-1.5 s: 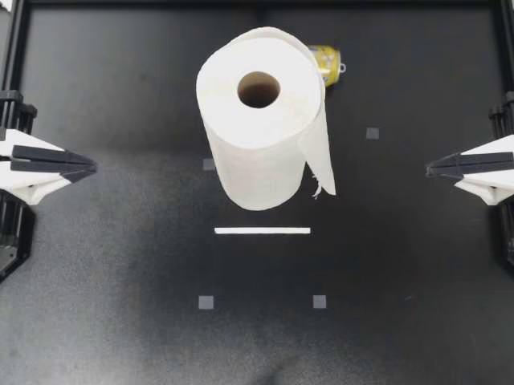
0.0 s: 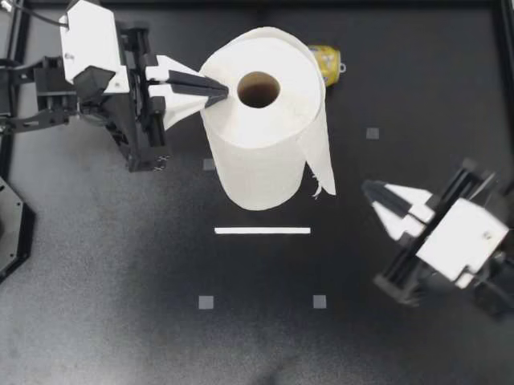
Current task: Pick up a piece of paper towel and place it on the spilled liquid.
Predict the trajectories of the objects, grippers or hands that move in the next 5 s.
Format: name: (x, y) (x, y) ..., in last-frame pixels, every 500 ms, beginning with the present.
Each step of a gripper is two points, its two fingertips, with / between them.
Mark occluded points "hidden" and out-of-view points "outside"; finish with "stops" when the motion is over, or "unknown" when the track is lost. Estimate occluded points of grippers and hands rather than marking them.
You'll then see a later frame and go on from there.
white paper towel sheet: (316, 128) (316, 128) (316, 128) (319, 123) (323, 113) (329, 107) (342, 115) (356, 122) (372, 126) (397, 120) (405, 135)
right gripper: (363, 188)/(365, 184) (334, 203)/(365, 185) (313, 196)/(361, 177) (309, 169)/(359, 154) (312, 137)/(361, 124) (319, 112)/(364, 102) (344, 115)/(374, 108) (368, 119)/(383, 114) (398, 119)/(401, 117) (435, 110)/(439, 109) (428, 112)/(431, 111)

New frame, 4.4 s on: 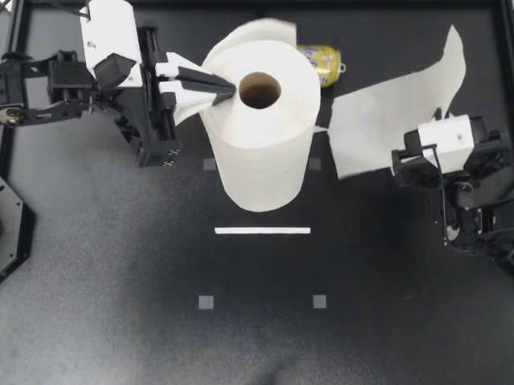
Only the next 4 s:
white paper towel sheet: (395, 117) (403, 132) (390, 122) (381, 107) (373, 96) (369, 93) (368, 90) stops
left gripper: (236, 87)/(235, 92) (236, 87)/(235, 92) (234, 86)/(233, 91) (235, 86)/(235, 91) (224, 79)/(224, 84) (210, 73)/(210, 78) (201, 70)/(201, 75) stops
right gripper: (437, 110)/(440, 109) (430, 112)/(433, 110) (415, 101)/(417, 98) (400, 86)/(402, 82) (387, 76)/(389, 73) (378, 71)/(380, 68) (367, 66)/(380, 48) (382, 53)/(403, 23) (394, 44)/(418, 11)

